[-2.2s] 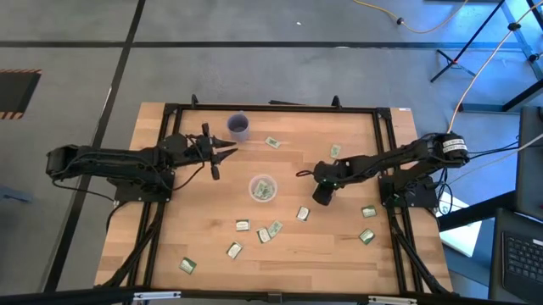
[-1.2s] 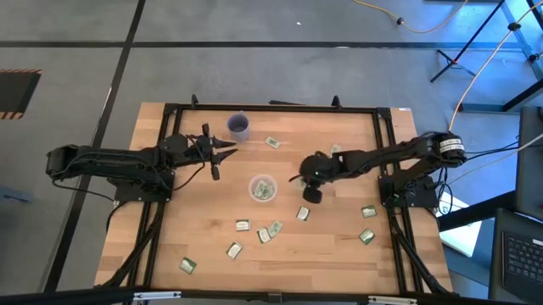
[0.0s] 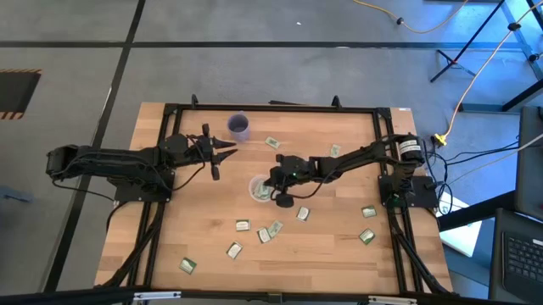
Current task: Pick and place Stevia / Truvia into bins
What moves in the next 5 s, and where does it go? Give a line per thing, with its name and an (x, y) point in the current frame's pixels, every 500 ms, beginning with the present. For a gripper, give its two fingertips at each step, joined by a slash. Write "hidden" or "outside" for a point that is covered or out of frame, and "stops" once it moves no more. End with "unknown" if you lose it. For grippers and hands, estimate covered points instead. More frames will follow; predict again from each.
green and white sweetener packet: (368, 211) (368, 211) (368, 211) (368, 211) (368, 211) (368, 211) hidden hidden hidden (286, 165) (271, 180)
robot's right gripper: (264, 185)/(264, 184) (267, 188)/(267, 183) (281, 181)/(281, 176) (326, 184)/(329, 180) (357, 198)/(362, 195) (365, 211)/(369, 208) (365, 213)/(369, 211) (364, 212)/(365, 212) (316, 194)/(316, 193) (291, 169)/(291, 168) (269, 185)/(269, 184)

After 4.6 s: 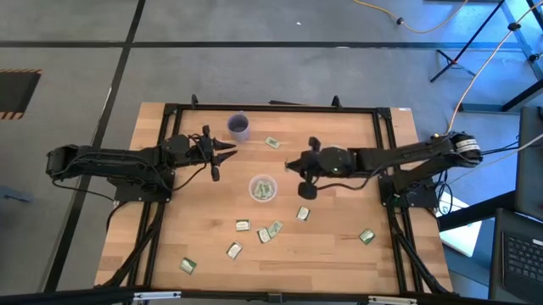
green and white sweetener packet: (286, 165) (267, 184) (268, 187) (268, 188) (267, 189) stops
robot's right gripper: (286, 168)/(286, 167) (268, 187)/(268, 186) (268, 189)/(268, 188) (269, 190)/(269, 189) (268, 191)/(268, 187) (298, 205)/(299, 202) (351, 229)/(354, 226) (364, 238)/(367, 236) (363, 239)/(367, 237) (363, 239)/(366, 238) (361, 237)/(361, 237)

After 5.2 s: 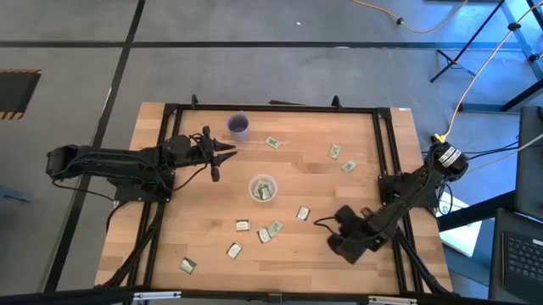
green and white sweetener packet: hidden (277, 182) (269, 185) hidden (268, 191) stops
robot's right gripper: (342, 229)/(342, 229) (293, 199)/(293, 199) (268, 188)/(268, 187) (266, 192)/(266, 192) (276, 193)/(276, 188) (326, 166)/(329, 162) (342, 166)/(346, 163) (341, 169)/(345, 167) (344, 173)/(347, 172) (343, 170)/(344, 170) (310, 160)/(310, 160)

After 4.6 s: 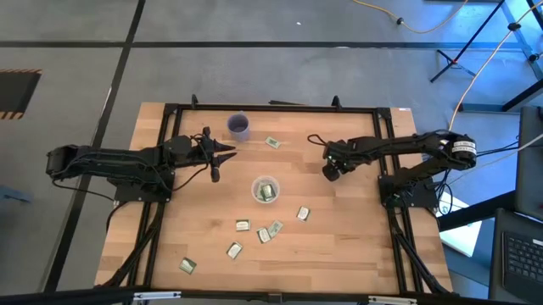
pale green sweetener packet: hidden hidden (271, 180) hidden (268, 193) stops
robot's right gripper: (341, 168)/(341, 168) (299, 161)/(299, 161) (268, 186)/(268, 186) (269, 198)/(269, 197) (273, 198)/(273, 192) (310, 163)/(313, 157) (329, 155)/(333, 151) (331, 158)/(335, 155) (334, 159)/(337, 157) (332, 157)/(333, 156) (286, 162)/(287, 162)

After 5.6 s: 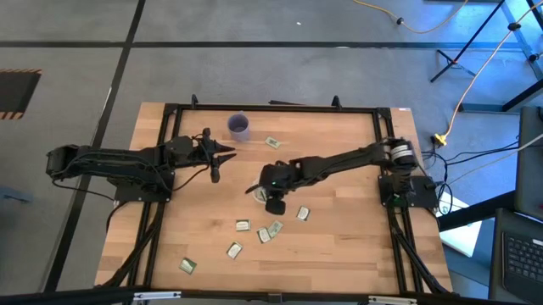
pale green sweetener packet: (272, 142) (272, 142) (272, 142) (272, 142) (272, 142) (272, 142) (274, 141) (276, 143) (272, 161) (269, 180) (268, 185)
robot's right gripper: (266, 193)/(267, 192) (268, 194)/(268, 193) (269, 186)/(270, 181) (271, 151)/(272, 145) (278, 146)/(279, 141) (277, 149)/(278, 145) (281, 146)/(281, 146) (282, 144)/(282, 144) (277, 175)/(277, 175) (274, 185)/(274, 185) (275, 191)/(275, 191)

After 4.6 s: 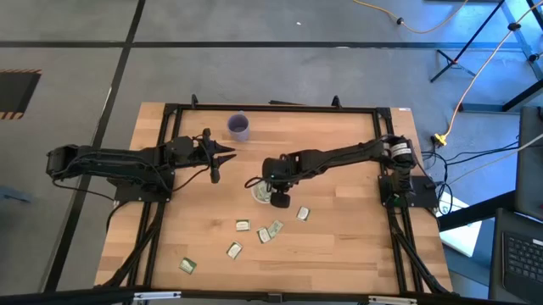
green and white sweetener packet: (303, 213) hidden hidden hidden hidden hidden hidden hidden hidden hidden (263, 192)
robot's right gripper: (274, 187)/(274, 187) (275, 191)/(275, 190) (283, 201)/(283, 196) (303, 216)/(305, 211) (309, 215)/(309, 212) (309, 213)/(309, 213) (285, 200)/(285, 200) (271, 187)/(271, 187) (270, 191)/(270, 191) (268, 190)/(268, 188) (276, 195)/(276, 192)

